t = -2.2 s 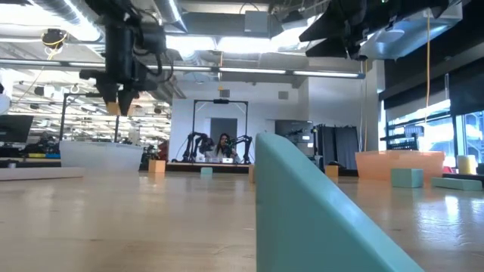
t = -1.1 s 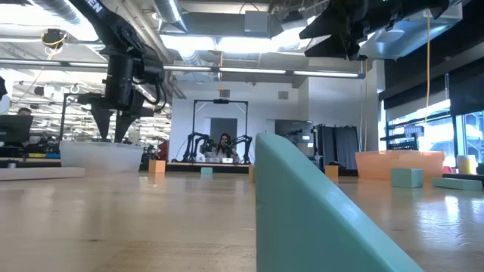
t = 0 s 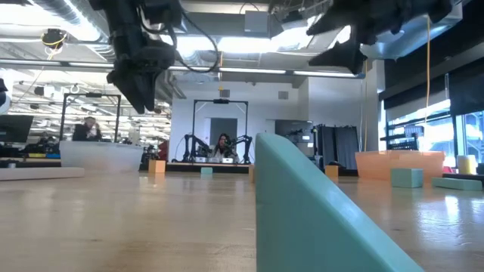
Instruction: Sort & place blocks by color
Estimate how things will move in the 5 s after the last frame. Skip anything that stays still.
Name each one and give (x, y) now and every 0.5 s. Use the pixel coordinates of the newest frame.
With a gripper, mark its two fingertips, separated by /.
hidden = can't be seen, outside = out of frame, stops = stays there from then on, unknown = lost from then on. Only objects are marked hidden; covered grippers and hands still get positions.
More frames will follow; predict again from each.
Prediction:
robot's left gripper: (144, 112)/(151, 110) (144, 110)/(150, 107) (148, 108)/(153, 106) (148, 108)/(152, 106) (150, 108)/(155, 105) (151, 107)/(156, 104) (151, 107)/(156, 105) (157, 106)/(159, 103) (168, 105)/(170, 102) stops
robot's right gripper: (307, 36)/(309, 65) (358, 90)/(371, 117) (320, 50)/(335, 87) (325, 65)/(347, 92) (386, 87)/(426, 91) (364, 104)/(407, 107) (356, 105)/(398, 108) (373, 129)/(419, 123) (346, 131)/(389, 131) (274, 126)/(307, 142) (256, 152)/(288, 167)

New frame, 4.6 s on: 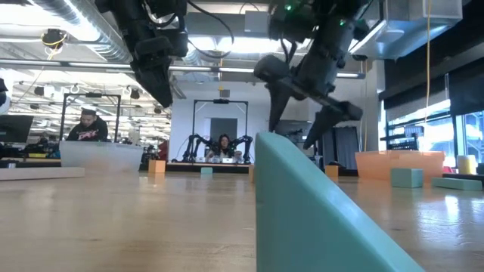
small pale pink cube: (257, 174) (257, 174) (257, 174) hidden hidden (329, 125) (350, 113) hidden hidden hidden hidden
robot's left gripper: (168, 106)/(170, 103) (168, 106)/(170, 103) (168, 106)/(171, 103) (168, 106)/(171, 103) (168, 106)/(171, 103) (168, 106)/(171, 103) (168, 106)/(171, 104) (185, 97)/(190, 95) (190, 94)/(196, 92) (188, 95)/(195, 92) (146, 114)/(154, 109)
robot's right gripper: (271, 133)/(304, 149) (257, 158)/(289, 172) (251, 174)/(281, 185) (261, 180)/(280, 186) (265, 179)/(272, 182) (302, 149)/(308, 149) (346, 113)/(350, 111) (392, 124)/(397, 121) (400, 151)/(406, 148) (390, 150)/(401, 146) (342, 105)/(351, 107)

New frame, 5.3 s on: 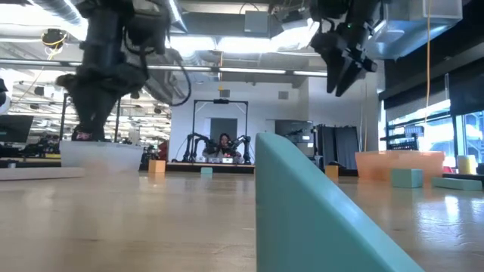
long pale pink block: (41, 174) (41, 174) (41, 174) (43, 172) (51, 166) (60, 159) (115, 127) (172, 87) (186, 63) (199, 40) (204, 39)
robot's left gripper: (85, 128)/(98, 128) (49, 156)/(62, 158) (7, 164)/(20, 168) (8, 169)/(20, 174) outside/(7, 184) (16, 175)/(25, 178) (104, 136)/(111, 133) (182, 80)/(186, 72) (194, 51)/(194, 38) (193, 45)/(192, 31) (197, 50)/(195, 34)
robot's right gripper: (328, 93)/(337, 96) (324, 91)/(332, 95) (324, 91)/(332, 95) (321, 90)/(329, 94) (320, 90)/(329, 94) (302, 81)/(308, 85) (292, 73)/(295, 77) (279, 54)/(274, 54) (244, 36)/(238, 31) (234, 30)/(228, 23) (236, 30)/(229, 24)

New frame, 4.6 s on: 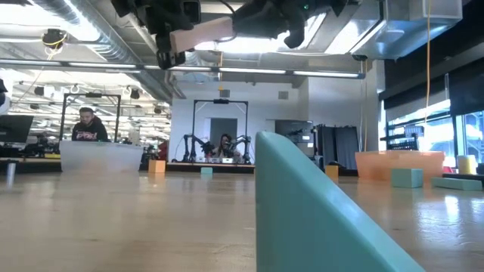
long pale pink block: (202, 35) (205, 40) (204, 38) (204, 37) (205, 40) (206, 43) (210, 61) (226, 77) (320, 99) (375, 111) (389, 136)
robot's left gripper: (193, 44)/(192, 30) (197, 50)/(196, 35) (196, 46)/(194, 30) (195, 45)/(193, 29) (196, 47)/(194, 31) (196, 54)/(195, 35) (201, 80)/(200, 68) (201, 95)/(200, 93) (201, 96)/(202, 95) (204, 94)/(205, 93) (204, 94)/(205, 93)
robot's right gripper: (233, 29)/(227, 22) (237, 32)/(230, 26) (238, 35)/(230, 30) (228, 34)/(219, 28) (224, 36)/(218, 32) (223, 40)/(219, 38) (225, 54)/(224, 52) (239, 64)/(239, 65) (312, 94)/(314, 94) (371, 100)/(374, 98) (385, 134)/(388, 133)

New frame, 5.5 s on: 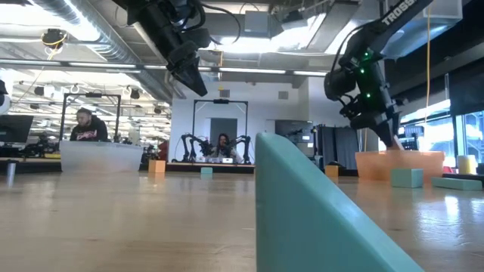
robot's left gripper: (204, 94)/(206, 93) (204, 94)/(206, 93) (203, 95)/(205, 93) (205, 94)/(206, 91) (194, 98)/(194, 93) (171, 97)/(166, 87) (140, 81)/(128, 66) (133, 52)/(124, 36) (112, 29)/(100, 9) (76, 5)/outside outside
robot's right gripper: (389, 146)/(394, 142) (372, 114)/(378, 111) (351, 61)/(355, 67) (353, 41)/(355, 52) (346, 29)/(346, 41) outside/(328, 4) outside (358, 2)/(351, 28) outside/(354, 57) outside outside

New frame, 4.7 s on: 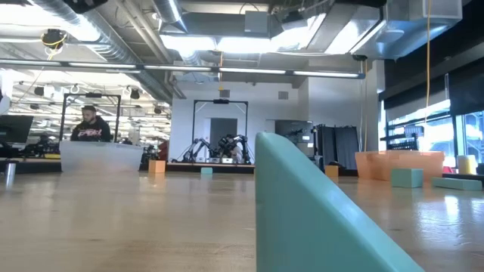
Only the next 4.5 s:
robot's right gripper: outside outside/(316, 30) outside/(317, 106) (318, 20)/(316, 117) (304, 13)/(307, 111) (326, 74)/(318, 170) (305, 107)/(306, 184) (301, 255)/outside (276, 239)/outside (308, 268)/outside

